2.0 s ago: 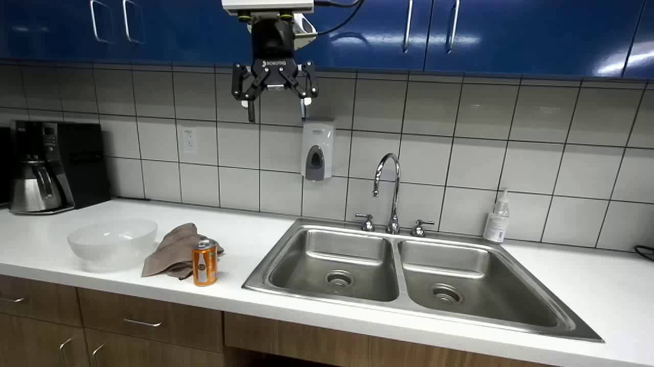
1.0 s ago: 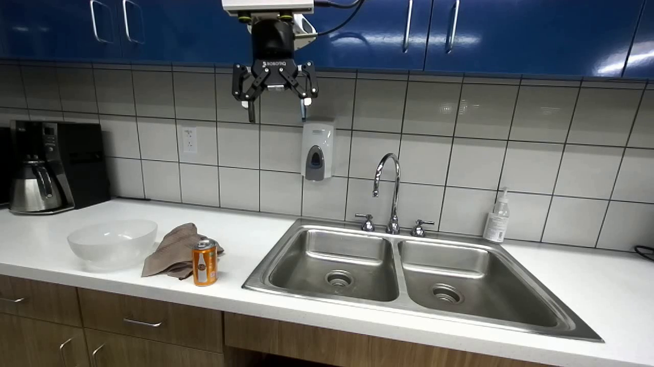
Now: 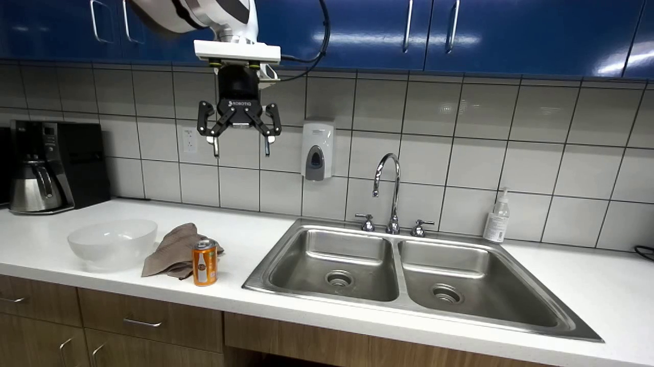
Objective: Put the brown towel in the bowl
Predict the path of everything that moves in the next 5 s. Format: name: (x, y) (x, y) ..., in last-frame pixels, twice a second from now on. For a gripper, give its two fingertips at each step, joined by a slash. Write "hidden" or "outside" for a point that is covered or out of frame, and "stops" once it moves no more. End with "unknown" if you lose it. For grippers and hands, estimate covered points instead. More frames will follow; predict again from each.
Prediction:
gripper: (267, 157)/(220, 158) (250, 178)/(204, 181) (236, 190)/(192, 193) (224, 199)/(183, 204) (210, 199)/(170, 204) (201, 203)/(165, 209) (198, 212)/(166, 217) (197, 218)/(168, 222) (199, 227)/(171, 232) stops

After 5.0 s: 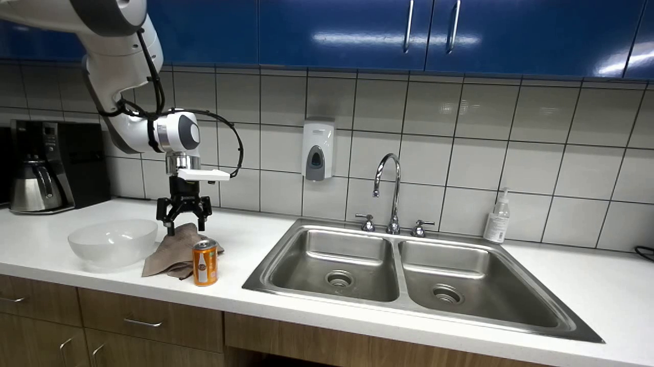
brown towel: (180, 253) (180, 253) (180, 255) (179, 256) (180, 258) (181, 256) (179, 252) (177, 248) (177, 239) (177, 227) (177, 218)
gripper: (200, 232)/(173, 237) (198, 234)/(172, 239) (195, 242)/(171, 249) (193, 246)/(177, 252) (187, 250)/(185, 251) (187, 246)/(185, 247) (187, 238)/(185, 239) (183, 237)/(181, 237) (183, 226)/(182, 227) (184, 213)/(183, 213) (182, 206)/(181, 207)

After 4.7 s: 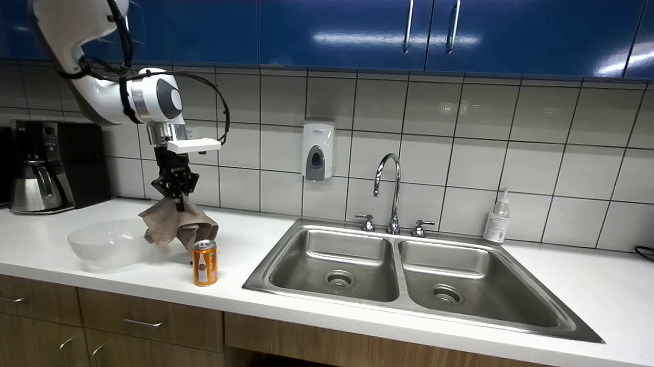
brown towel: (178, 223) (176, 216) (173, 208) (168, 200) (163, 192) (150, 190) (134, 190) (122, 188) (111, 189) (104, 195) (101, 203)
gripper: (184, 210)/(182, 211) (182, 203)/(180, 204) (181, 189)/(179, 189) (175, 181)/(173, 182) (168, 174)/(166, 175) (161, 172)/(159, 173) (141, 172)/(139, 173) (130, 170)/(129, 170) (120, 171)/(119, 172) (112, 178)/(111, 179) (111, 185)/(110, 185)

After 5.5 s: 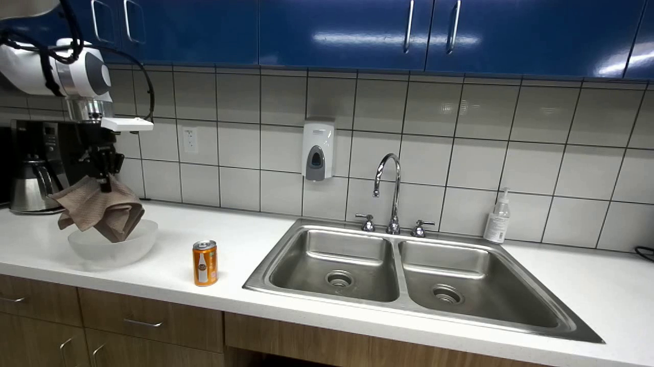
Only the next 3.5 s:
brown towel: (100, 208) (111, 222) (118, 232) stops
gripper: (110, 191)/(109, 191) (122, 206)/(120, 206) (133, 220)/(130, 221) (140, 218)/(126, 222) (143, 209)/(123, 214) (138, 194)/(116, 199) (144, 198)/(116, 201) (153, 203)/(117, 206)

